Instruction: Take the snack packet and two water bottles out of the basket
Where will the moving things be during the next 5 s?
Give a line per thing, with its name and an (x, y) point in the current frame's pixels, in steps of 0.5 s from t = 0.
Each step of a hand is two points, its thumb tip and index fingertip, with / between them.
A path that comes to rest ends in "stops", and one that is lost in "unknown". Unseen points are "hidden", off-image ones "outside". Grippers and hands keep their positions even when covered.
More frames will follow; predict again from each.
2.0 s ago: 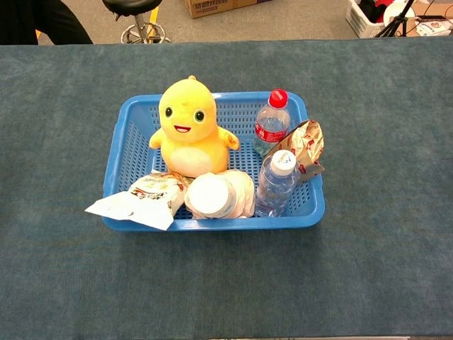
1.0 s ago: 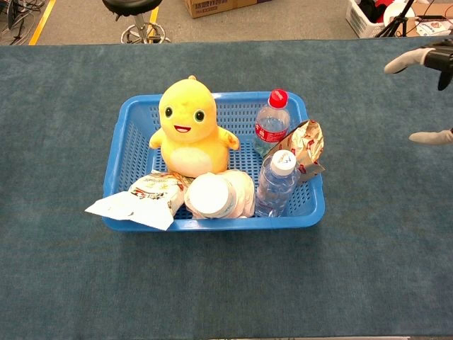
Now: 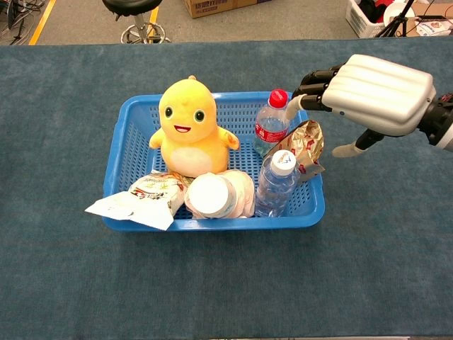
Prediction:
gold snack packet with red logos: (295, 154) (295, 154) (293, 156) (286, 143) (305, 114) (379, 89) (402, 182) (373, 181) stops
five-fingered robot hand: (334, 153)/(289, 117) (321, 161)/(282, 131) (317, 164)/(289, 141) (322, 156)/(304, 136) (350, 134)/(331, 109) (429, 114)/(411, 86) (452, 145)/(414, 98) (377, 125)/(326, 69) (330, 113)/(287, 68) (306, 119)/(266, 79) (289, 122)/(251, 83)

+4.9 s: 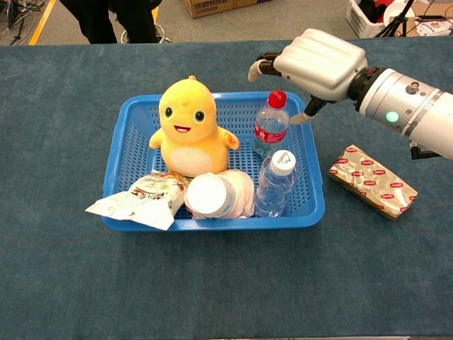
clear bottle with red cap and label: (271, 127) (271, 127) (271, 127) (268, 127) (263, 127) (263, 117) (287, 95) (374, 86) (372, 159) (328, 222) (318, 223)
five-fingered robot hand: (291, 121)/(251, 80) (282, 125)/(251, 93) (282, 116)/(259, 89) (277, 118)/(260, 94) (278, 120)/(271, 98) (280, 113)/(276, 91) (309, 93)/(303, 64) (401, 86)/(399, 55) (425, 126)/(389, 83) (369, 118)/(317, 54) (318, 160)/(260, 113)

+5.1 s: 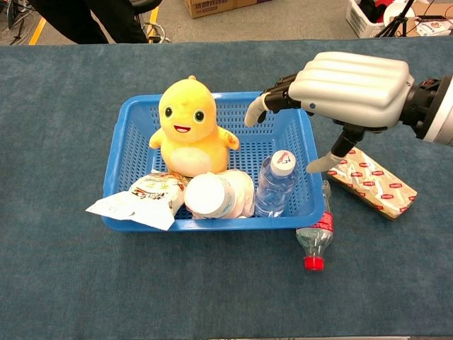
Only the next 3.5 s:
clear water bottle with white cap: (275, 186) (275, 186) (282, 188) (280, 180) (282, 151) (319, 108) (382, 116) (386, 126)
five-fingered robot hand: (308, 169)/(248, 125) (301, 188)/(243, 149) (298, 196)/(268, 171) (293, 189)/(266, 162) (296, 161)/(268, 130) (331, 123)/(306, 83) (394, 128)/(373, 90) (424, 132)/(388, 67)

